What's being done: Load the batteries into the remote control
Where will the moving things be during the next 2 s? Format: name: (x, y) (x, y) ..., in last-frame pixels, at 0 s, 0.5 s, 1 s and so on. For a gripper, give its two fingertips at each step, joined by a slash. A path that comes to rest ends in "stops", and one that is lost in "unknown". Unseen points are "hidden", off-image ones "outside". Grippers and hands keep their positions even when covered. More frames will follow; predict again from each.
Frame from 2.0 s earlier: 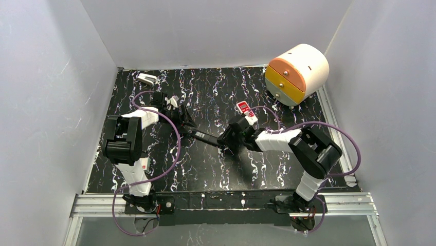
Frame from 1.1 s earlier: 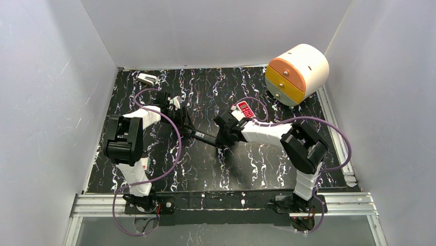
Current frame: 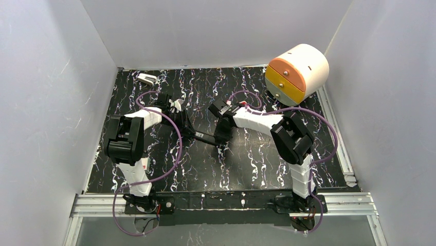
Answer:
left gripper: (194, 131)/(189, 137) (198, 118)/(186, 122) (189, 111)/(176, 114) (164, 121)/(155, 126) (150, 135)/(141, 141)
right gripper: (216, 141)/(221, 145) (216, 135)/(222, 139) (232, 120)/(235, 128) (272, 111)/(276, 123) (298, 118)/(309, 128)

